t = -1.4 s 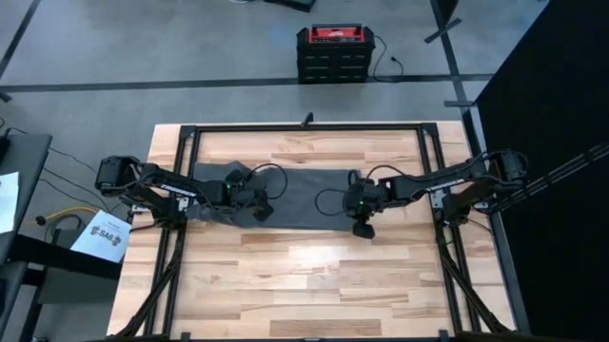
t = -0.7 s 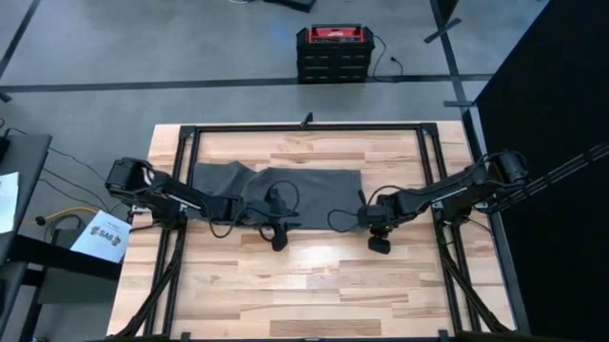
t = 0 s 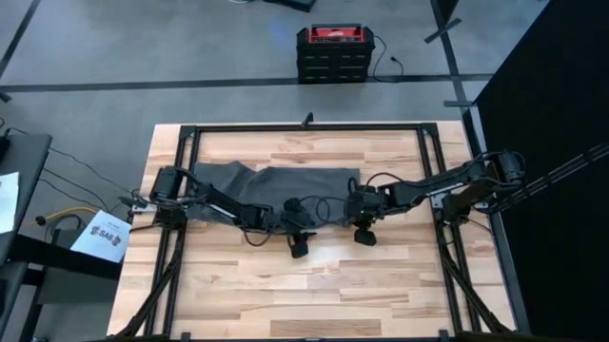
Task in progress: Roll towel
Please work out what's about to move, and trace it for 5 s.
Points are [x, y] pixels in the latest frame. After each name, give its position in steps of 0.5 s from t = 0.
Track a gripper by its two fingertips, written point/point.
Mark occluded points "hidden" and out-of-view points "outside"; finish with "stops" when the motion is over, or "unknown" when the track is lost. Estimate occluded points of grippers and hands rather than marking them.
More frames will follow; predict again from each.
left gripper: [316, 234]/[313, 222] [317, 234]/[314, 223] [318, 234]/[315, 224] [318, 224]/[316, 219] [322, 204]/[320, 199] [319, 190]/[318, 186] [317, 197]/[316, 192] [316, 209]/[315, 204] stops
right gripper: [340, 222]/[343, 207] [344, 221]/[347, 208] [349, 220]/[350, 209] [351, 221]/[352, 214] [351, 221]/[352, 216] [352, 223]/[353, 217] [354, 224]/[355, 216] [356, 225]/[356, 214] [350, 223]/[350, 210] [345, 222]/[346, 209] [339, 223]/[341, 212]

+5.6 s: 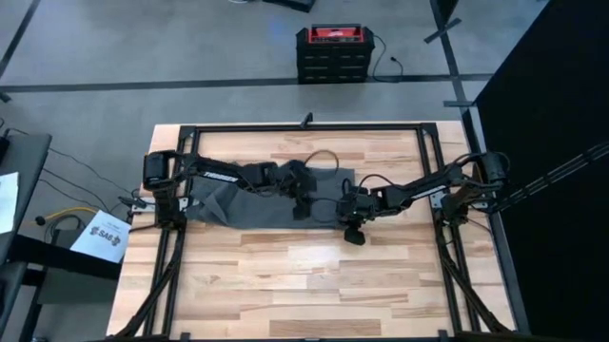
left gripper: [315, 202]/[315, 191] [314, 190]/[314, 179] [312, 193]/[313, 180] [311, 196]/[312, 182] [310, 197]/[312, 183] [311, 197]/[313, 184] [313, 204]/[313, 192] [307, 211]/[306, 203] [298, 214]/[299, 208] [288, 215]/[290, 205] [283, 217]/[287, 207]
right gripper: [336, 223]/[337, 219] [336, 223]/[337, 219] [343, 202]/[344, 192] [339, 190]/[340, 180] [338, 185]/[339, 177] [337, 190]/[338, 186] [331, 198]/[332, 194] [338, 197]/[339, 193] [344, 195]/[345, 190] [350, 210]/[353, 201] [349, 222]/[352, 213]

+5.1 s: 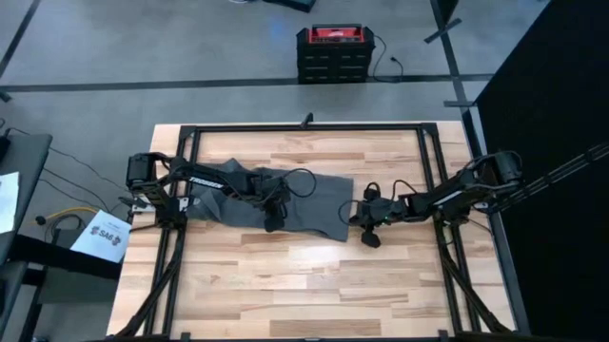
right gripper: [348, 224]/[351, 216] [348, 224]/[350, 214] [346, 224]/[348, 213] [345, 226]/[347, 214] [345, 226]/[347, 213] [344, 224]/[345, 212] [343, 225]/[345, 214] [341, 225]/[343, 215] [339, 226]/[341, 218] stops

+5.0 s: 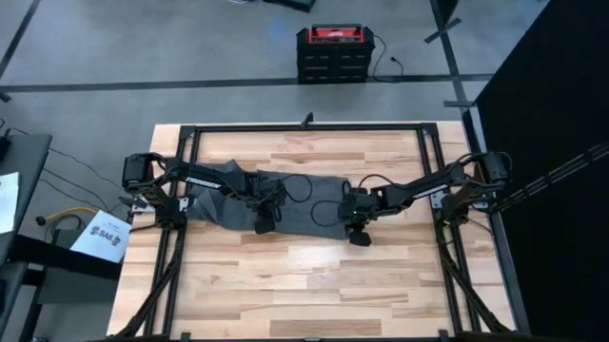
left gripper: [274, 220]/[279, 209] [276, 219]/[280, 208] [278, 218]/[281, 207] [279, 227]/[283, 215] [275, 239]/[280, 228] [273, 226]/[276, 219] stops
right gripper: [340, 226]/[341, 220] [341, 226]/[342, 220] [345, 219]/[346, 211] [345, 217]/[346, 210] [345, 216]/[346, 210] [346, 216]/[347, 210] [348, 217]/[349, 211] [351, 217]/[352, 209] [347, 214]/[348, 203] [339, 199]/[340, 188] [340, 182]/[341, 172]

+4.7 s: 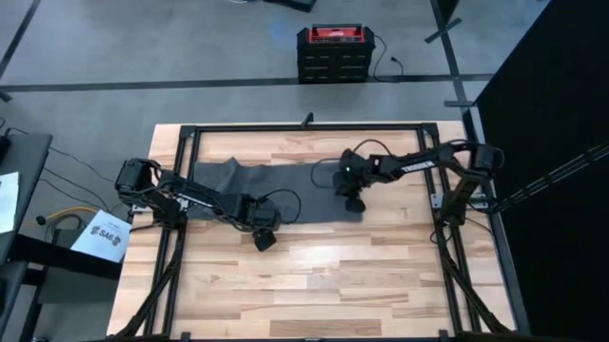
grey towel: [275, 193] [275, 191] [274, 189] [273, 188] [273, 189] [274, 191] [294, 198] [324, 205] stops
left gripper: [272, 227]/[274, 221] [272, 228]/[274, 222] [271, 229]/[273, 223] [271, 229]/[273, 223] [273, 225]/[274, 218] [276, 219]/[274, 209] [275, 213]/[273, 202] [269, 206]/[267, 195] [260, 208]/[257, 197] [245, 225]/[245, 213] [235, 229]/[239, 217]
right gripper: [336, 193]/[337, 181] [344, 175]/[344, 166] [351, 157]/[350, 151] [342, 159]/[342, 154] [341, 174]/[341, 168] [344, 196]/[344, 190] [361, 215]/[360, 207] [367, 218]/[367, 207] [321, 201]/[322, 190] [275, 186]/[275, 174] [260, 184]/[261, 172]

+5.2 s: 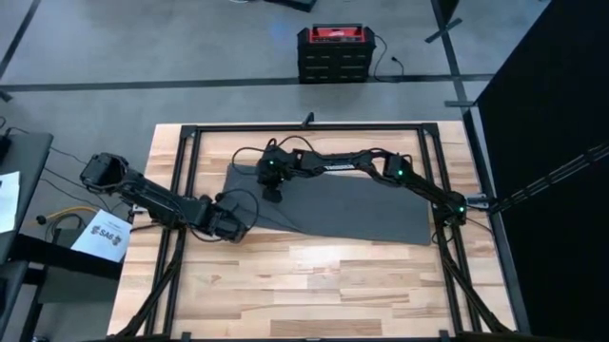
left gripper: [233, 229]/[237, 218] [233, 229]/[237, 219] [233, 229]/[237, 219] [232, 229]/[236, 219] [231, 229]/[235, 219] [232, 218]/[232, 207] [234, 191]/[228, 180] [230, 194]/[224, 185] [225, 196]/[222, 190] [234, 185]/[228, 176] [235, 188]/[229, 179]
right gripper: [258, 182]/[259, 171] [260, 179]/[261, 171] [259, 179]/[260, 172] [257, 179]/[258, 172] [256, 177]/[257, 170] [275, 198]/[277, 187] [293, 211]/[294, 200] [296, 211]/[297, 204] [297, 204]/[298, 199] stops

